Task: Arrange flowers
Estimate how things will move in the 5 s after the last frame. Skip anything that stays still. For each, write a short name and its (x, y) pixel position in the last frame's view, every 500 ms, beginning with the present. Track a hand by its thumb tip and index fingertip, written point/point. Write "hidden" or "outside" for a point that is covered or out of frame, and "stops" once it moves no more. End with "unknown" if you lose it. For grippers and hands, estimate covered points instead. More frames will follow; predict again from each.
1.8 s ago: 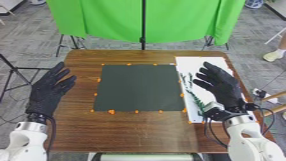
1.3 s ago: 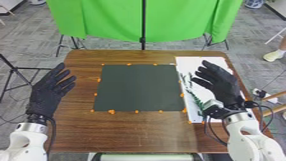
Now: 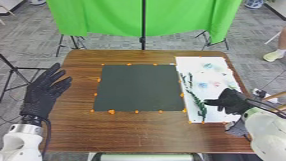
green fern sprig: (198, 103) (198, 103) (198, 103) (198, 103) (198, 103) (199, 104) (206, 106) (204, 94) (175, 81) (140, 86) (123, 94)
left robot hand: (70, 84)/(71, 78) (70, 84)/(71, 78) (70, 84)/(71, 79) (71, 84)/(72, 78) (72, 84)/(73, 79) (72, 85)/(73, 79) (70, 84)/(71, 78) (56, 88)/(58, 82) (44, 98)/(47, 92) (49, 97)/(52, 91) (57, 94)/(60, 88)
right robot hand: (204, 102)/(219, 97) (194, 109)/(209, 98) (198, 114)/(209, 101) (196, 113)/(203, 104) (197, 111)/(200, 105) (200, 110)/(202, 106) (205, 112)/(208, 107) (200, 98)/(203, 92) (172, 84)/(173, 79) (138, 88)/(139, 82) (122, 98)/(122, 90)

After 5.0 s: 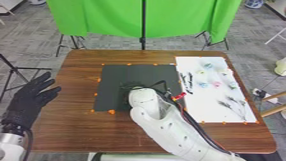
green fern sprig: (123, 94) (120, 95) (116, 96) (115, 96) stops
left robot hand: (57, 94)/(60, 88) (63, 92)/(66, 86) (69, 89)/(72, 84) (71, 89)/(74, 84) (70, 89)/(73, 84) (67, 90)/(70, 85) (61, 92)/(64, 86) (56, 92)/(59, 86) stops
right robot hand: (122, 98)/(122, 90) (118, 100)/(118, 92) (115, 102)/(115, 94) (113, 103)/(114, 94) (112, 102)/(116, 92) (112, 89)/(123, 79) (125, 68)/(139, 60) (197, 66)/(211, 60) (219, 90)/(235, 84) (230, 100)/(246, 92) (233, 106)/(248, 96)

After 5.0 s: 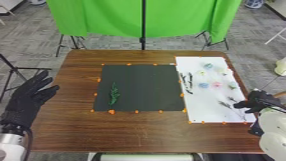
branching sprig with yellowish buds: (234, 106) (236, 106) (238, 107) (236, 102) (222, 74) (189, 81) (156, 88) (136, 93) (135, 95) stops
left robot hand: (56, 93)/(59, 87) (56, 93)/(59, 87) (56, 93)/(59, 87) (56, 93)/(59, 88) (55, 92)/(58, 86) (56, 93)/(59, 87) (58, 93)/(61, 88) (60, 94)/(63, 88) (61, 93)/(65, 87) stops
right robot hand: (233, 106)/(248, 96) (234, 109)/(245, 101) (234, 111)/(241, 105) (234, 106)/(241, 101) (223, 79)/(231, 74) (190, 85)/(195, 80) (156, 92)/(160, 86) (136, 96)/(138, 90) (134, 98)/(137, 92) (132, 97)/(137, 89) (133, 85)/(142, 76)

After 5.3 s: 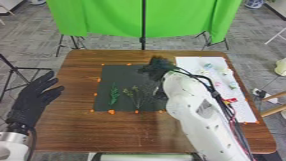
dark forked sprig: hidden hidden (187, 83) (187, 83) (185, 84) (183, 85) (180, 79) (174, 74) (158, 93) (159, 96) (160, 97)
right robot hand: (137, 71)/(150, 62) (166, 74)/(179, 64) (183, 78)/(194, 68) (183, 82)/(189, 74) (182, 82)/(186, 76) (180, 83)/(184, 79) (179, 76)/(183, 72) (172, 70)/(175, 65) (155, 90)/(158, 84) (158, 95)/(160, 88) (158, 96)/(161, 88)

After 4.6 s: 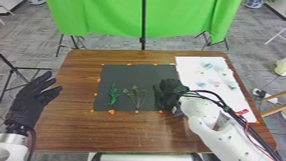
light blue flower: (203, 85) (203, 85) (203, 85) (203, 85) (203, 85) (203, 85) (202, 84) (170, 80) (138, 77) (114, 81) (105, 92)
left robot hand: (59, 93)/(62, 88) (59, 93)/(62, 88) (58, 93)/(61, 87) (55, 92)/(58, 86) (52, 90)/(55, 84) (52, 90)/(55, 84) (51, 89)/(53, 82) (47, 87)/(50, 81) (44, 85)/(47, 80) (45, 80)/(48, 75) (51, 74)/(54, 67)
right robot hand: (158, 96)/(160, 89) (158, 97)/(161, 88) (164, 95)/(168, 85) (182, 91)/(184, 80) (200, 87)/(200, 76) (202, 89)/(203, 80) (201, 87)/(202, 79) (170, 84)/(169, 76) (140, 82)/(137, 72) (117, 85)/(111, 76) (107, 95)/(101, 86)

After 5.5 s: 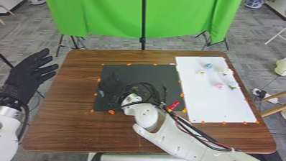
left robot hand: (55, 73)/(58, 66) (56, 74)/(58, 66) (56, 74)/(58, 67) (56, 75)/(59, 68) (56, 77)/(58, 70) (54, 82)/(57, 76) (51, 84)/(53, 78) (47, 86)/(49, 80) stops
right robot hand: (105, 97)/(99, 87) (105, 99)/(98, 86) (102, 98)/(98, 85) (98, 97)/(98, 83) (94, 90)/(96, 75) (102, 75)/(106, 61) (156, 74)/(160, 61) (210, 73)/(215, 62) (218, 82)/(222, 73) (219, 86)/(223, 78) (218, 89)/(220, 80)

